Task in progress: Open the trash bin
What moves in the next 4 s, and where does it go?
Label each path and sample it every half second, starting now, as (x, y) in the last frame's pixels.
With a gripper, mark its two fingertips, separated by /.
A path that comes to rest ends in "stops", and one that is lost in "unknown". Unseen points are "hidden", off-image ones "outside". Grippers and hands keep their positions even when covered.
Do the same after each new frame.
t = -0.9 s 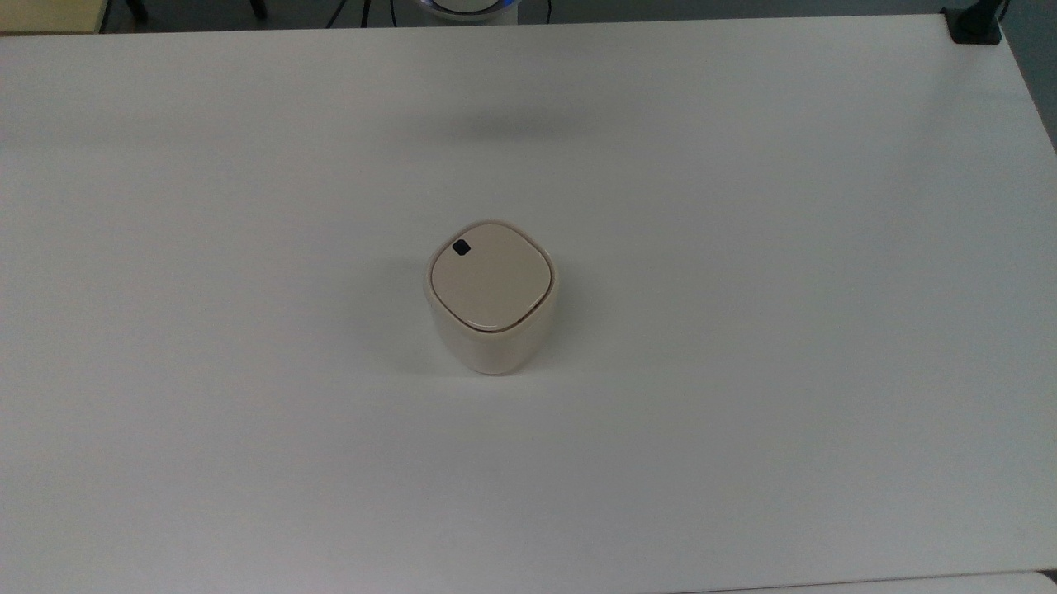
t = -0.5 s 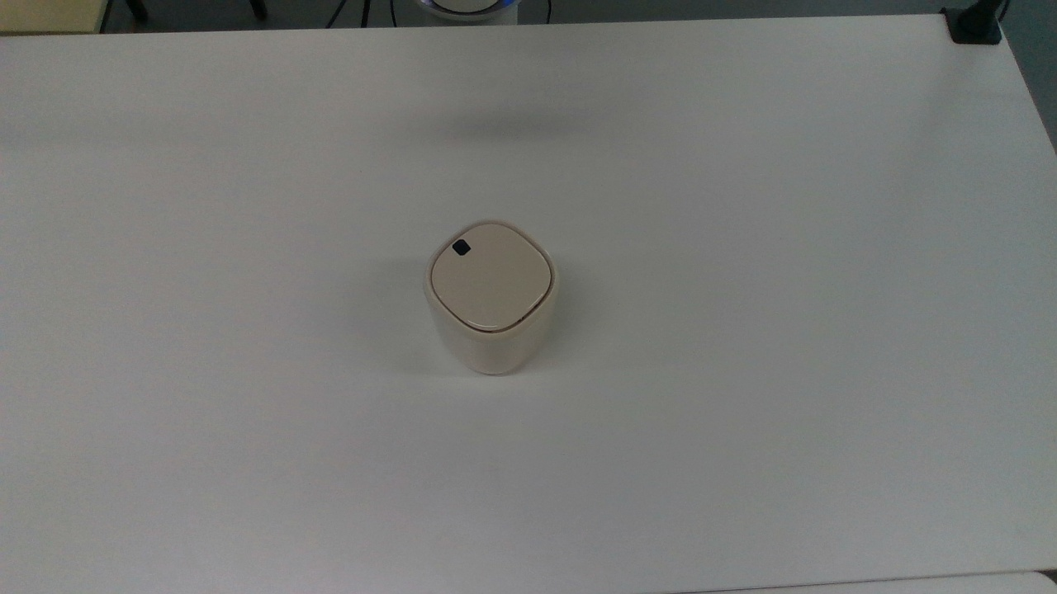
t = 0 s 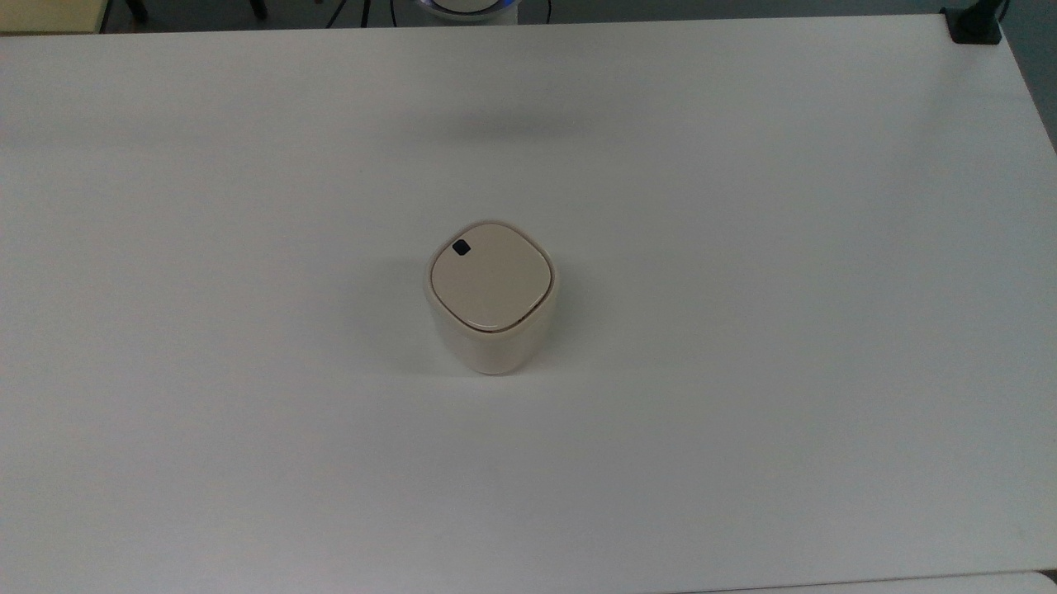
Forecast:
gripper: (328, 6)/(409, 3) (373, 21)/(375, 21) (408, 120)/(409, 120) (443, 217)/(444, 217) (464, 267)/(465, 267) (471, 267)/(472, 266) (431, 167)/(434, 167) (362, 58)/(377, 58) (308, 38)/(394, 44)

